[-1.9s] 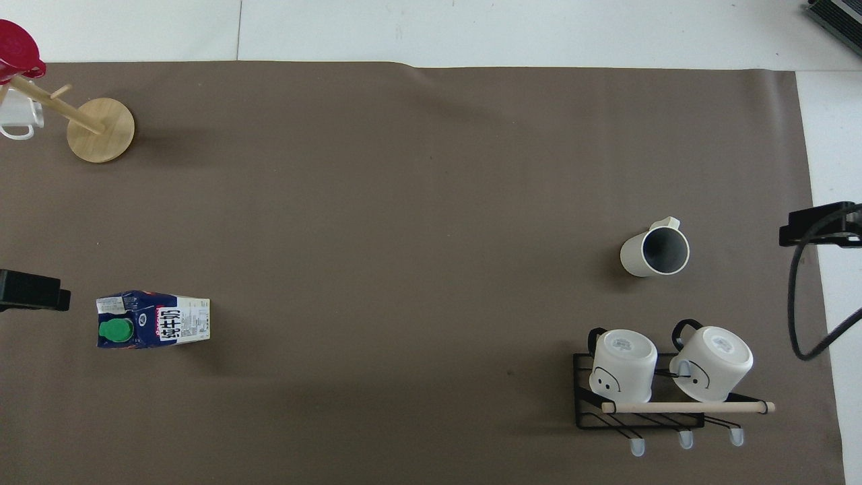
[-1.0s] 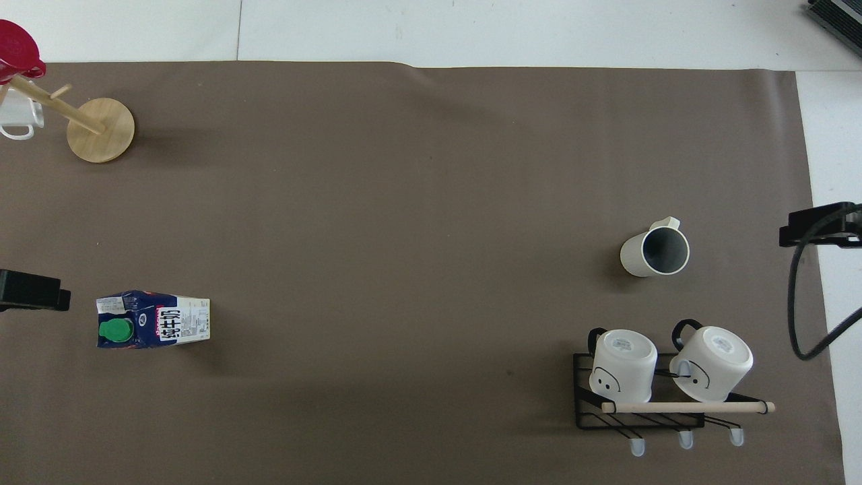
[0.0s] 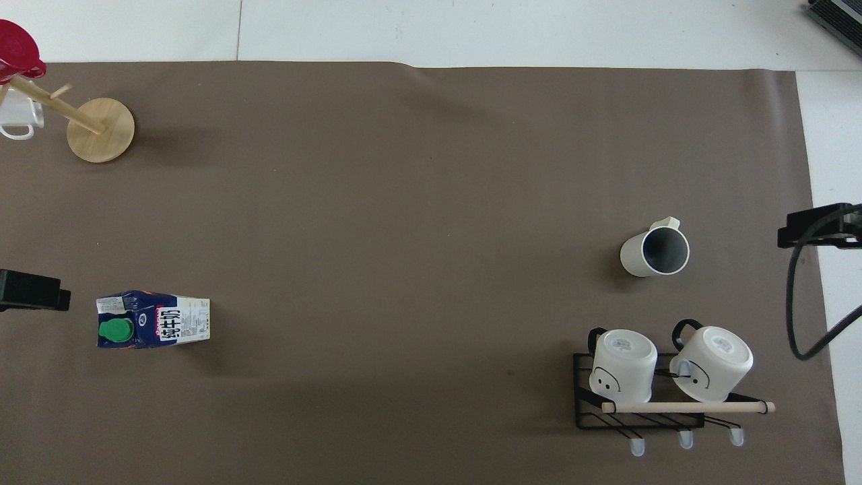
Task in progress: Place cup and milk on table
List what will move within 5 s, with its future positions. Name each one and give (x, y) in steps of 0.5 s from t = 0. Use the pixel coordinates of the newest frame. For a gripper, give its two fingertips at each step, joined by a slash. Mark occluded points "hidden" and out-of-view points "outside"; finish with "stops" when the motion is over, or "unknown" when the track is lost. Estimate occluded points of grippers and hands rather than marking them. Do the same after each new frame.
white cup with dark interior: (655, 249) (655, 249) (655, 249) (655, 249) (655, 249) (655, 249) (655, 249) (655, 249) (646, 233) (619, 220) (558, 232)
right gripper: (778, 238)/(788, 222) (777, 238)/(787, 222) (776, 239)/(786, 223) (764, 244)/(772, 227) (717, 239)/(721, 225) (658, 249)/(661, 233) (644, 255)/(651, 241) (646, 253)/(652, 245) (637, 234)/(643, 227) (610, 219)/(615, 212) (547, 227)/(553, 221)

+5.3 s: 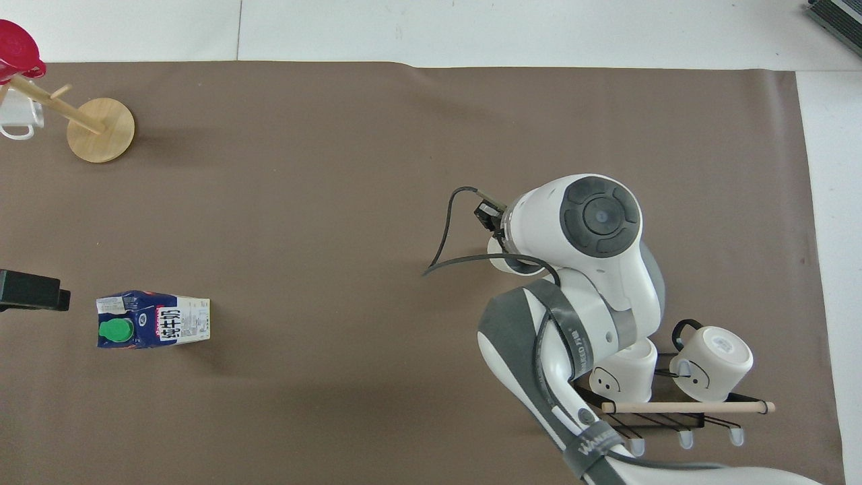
white cup with dark interior: (517, 248) (475, 263) hidden hidden hidden hidden hidden hidden (438, 287) stops
left gripper: (69, 300)/(61, 290) (67, 300)/(59, 290) (68, 300)/(59, 290) (73, 303)/(65, 291) (95, 315)/(88, 303) (123, 330)/(118, 320) (135, 334)/(131, 324) (139, 332)/(135, 323) (147, 329)/(143, 319) stops
right gripper: (505, 240)/(510, 234) (449, 259)/(455, 254) (422, 271)/(427, 267) (422, 272)/(427, 268) (423, 276)/(424, 269) (426, 278)/(419, 266) (428, 275)/(418, 260) (435, 270)/(424, 254) (500, 251)/(497, 234) (600, 237)/(604, 219) (669, 240)/(673, 223)

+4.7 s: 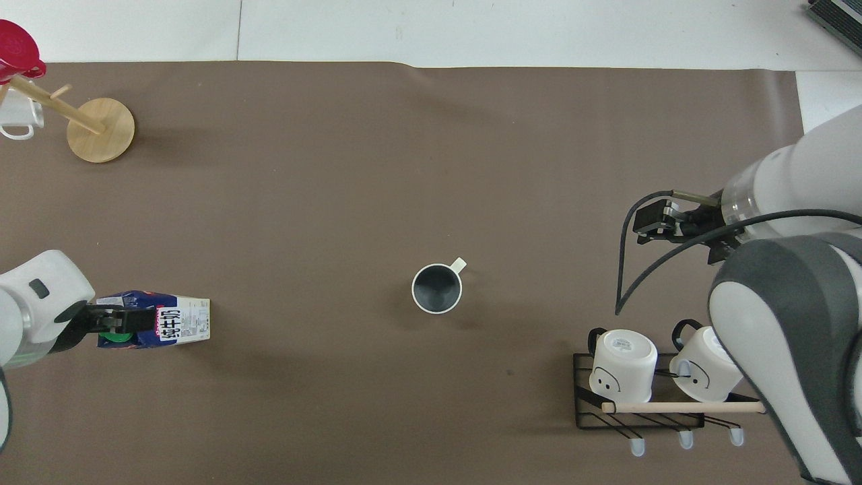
blue milk carton with green cap: (154, 319) (154, 319) (153, 319) (152, 317) (168, 307) (225, 295) (257, 293) (312, 289) (352, 291) (364, 295) (365, 295)
left gripper: (152, 326)/(148, 315) (150, 328)/(147, 318) (145, 329)/(143, 319) (140, 325)/(138, 317) (159, 314)/(157, 304) (230, 298)/(229, 290) (266, 295)/(265, 287) (327, 288)/(325, 280) (372, 290)/(371, 282) (387, 294)/(386, 285) (396, 292)/(395, 280)
right gripper: (638, 238)/(641, 221) (694, 242)/(699, 225) (747, 239)/(753, 223) (790, 227)/(801, 212) (808, 229)/(823, 213) (794, 231)/(806, 215) (792, 232)/(804, 216) (792, 232)/(804, 216) (792, 235)/(804, 219) stops

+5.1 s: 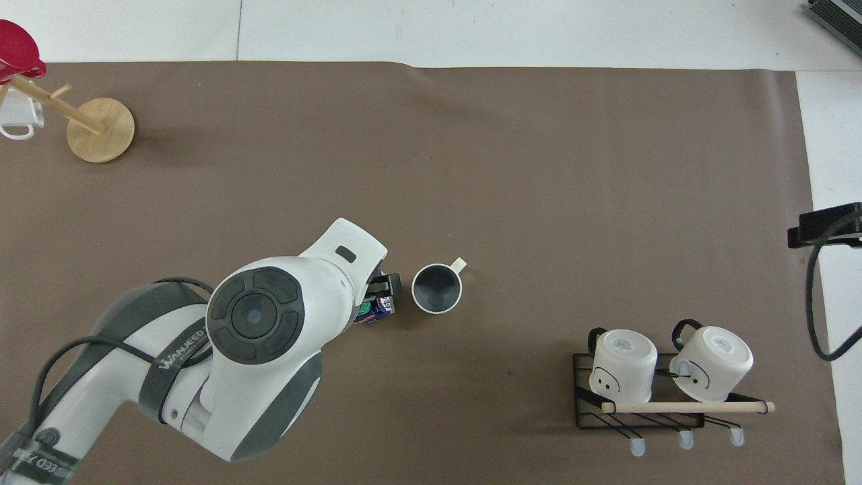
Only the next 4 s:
left gripper: (397, 291)/(396, 279) (382, 285)/(380, 273) (353, 281)/(349, 268) (226, 261)/(227, 247) (134, 264)/(132, 248) (111, 268)/(108, 252) (109, 268)/(105, 252) stops

